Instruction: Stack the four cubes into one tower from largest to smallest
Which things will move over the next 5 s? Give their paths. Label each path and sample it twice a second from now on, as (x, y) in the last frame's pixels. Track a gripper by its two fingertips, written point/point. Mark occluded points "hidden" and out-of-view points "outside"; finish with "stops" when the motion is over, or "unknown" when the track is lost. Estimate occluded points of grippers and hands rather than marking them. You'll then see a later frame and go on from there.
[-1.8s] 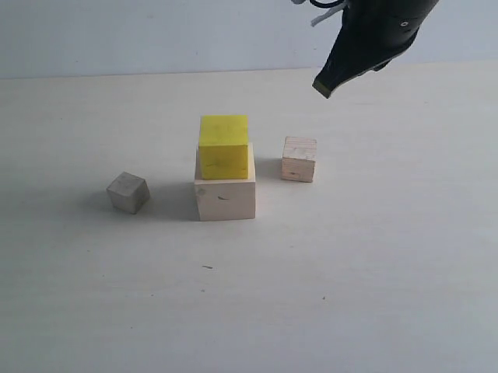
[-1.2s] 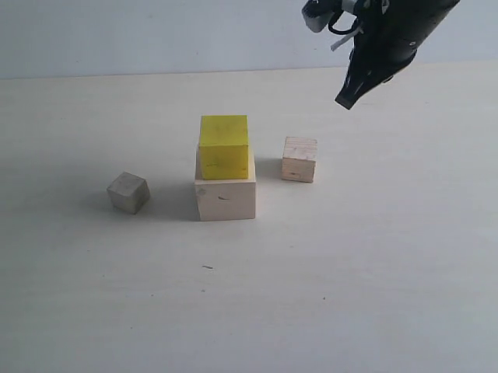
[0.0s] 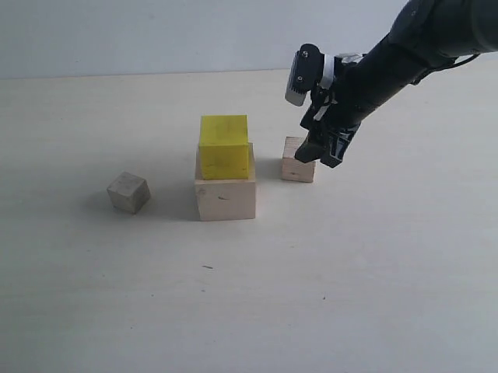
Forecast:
medium wooden cube: (299, 159) (299, 159) (299, 125) (271, 74) (229, 64) (222, 90) (223, 96) (223, 102) (222, 105) stops
robot's right gripper: (301, 162)/(307, 130) (298, 173)/(305, 142) (297, 160)/(303, 131) (285, 54)/(293, 16) (232, 88)/(225, 47) (221, 103)/(216, 64) (220, 106)/(219, 69) (221, 115)/(221, 78) (220, 114)/(220, 77) stops

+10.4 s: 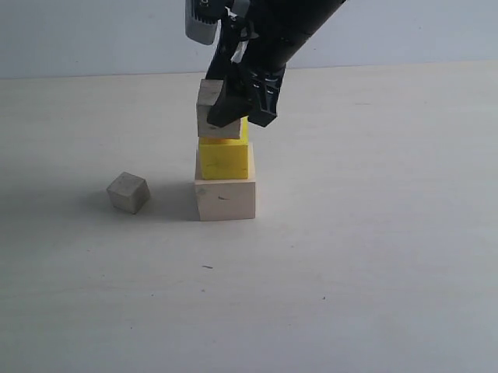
robot's right gripper: (212, 123)/(211, 83) (215, 124)/(213, 84) (217, 124)/(214, 84) (216, 129)/(212, 89) (214, 128)/(210, 89) (213, 128)/(210, 84) (217, 128)/(213, 85) (210, 124)/(209, 81) (208, 121)/(210, 78) (207, 106)/(208, 61) outside

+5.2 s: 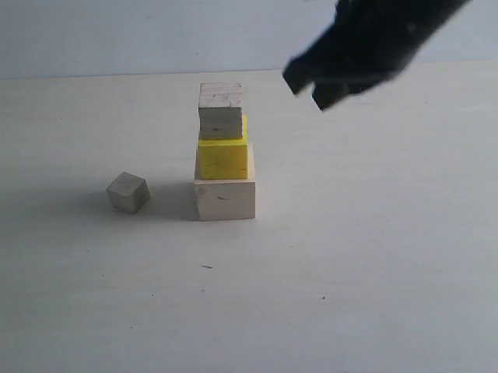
small wooden cube: (128, 193) (128, 193) (128, 193) (128, 193) (128, 193) (129, 194) (120, 159) (122, 94) (163, 71) (198, 53) (207, 55)
robot's left gripper: outside outside/(10, 224) (64, 157)/(101, 170) (103, 169)/(131, 186) (114, 175)/(146, 193) (118, 180)/(145, 196) (113, 171)/(135, 186) (88, 9)/(111, 29) (172, 27)/(186, 52) (185, 33)/(209, 53) (197, 46)/(198, 79)
robot's right gripper: (312, 89)/(312, 89) (383, 214)/(383, 214) (355, 216)/(356, 216) (354, 219)/(355, 219) stops

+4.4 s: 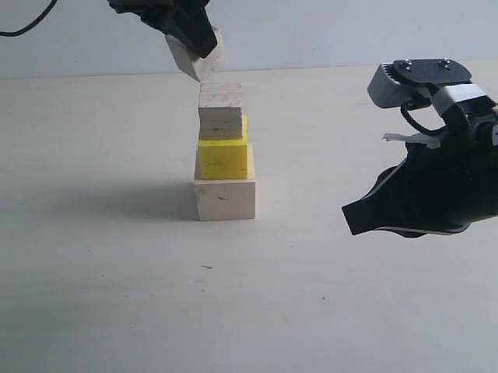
small wooden cube: (197, 53) (205, 55) (213, 57) (221, 59) (219, 71) (219, 69) (220, 67) (220, 68) (219, 68) (219, 70) (220, 77)
robot's left gripper: (184, 37)/(211, 53) (192, 45)/(196, 78) (210, 50)/(208, 84) (223, 39)/(223, 71) (222, 52)/(222, 83) (218, 51)/(220, 81) (219, 47)/(222, 77) (220, 51)/(222, 81) (220, 50)/(220, 82) (220, 51)/(220, 83) (221, 58)/(220, 89)

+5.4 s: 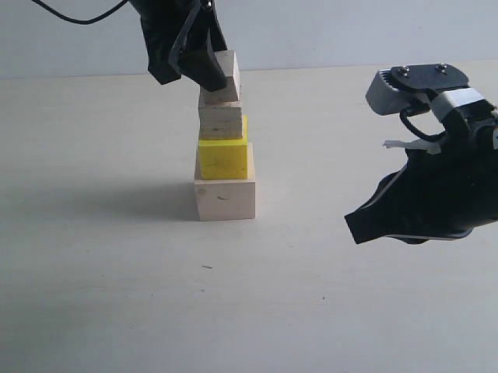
robot's left gripper: (222, 58)/(220, 89) (222, 58)/(220, 89) (222, 58)/(220, 90) (222, 57)/(220, 90) (222, 52)/(220, 96) (217, 52)/(214, 96) (214, 52)/(211, 96) (210, 50)/(207, 95) (207, 47)/(206, 91) (206, 46)/(205, 91) (192, 5)/(193, 48)

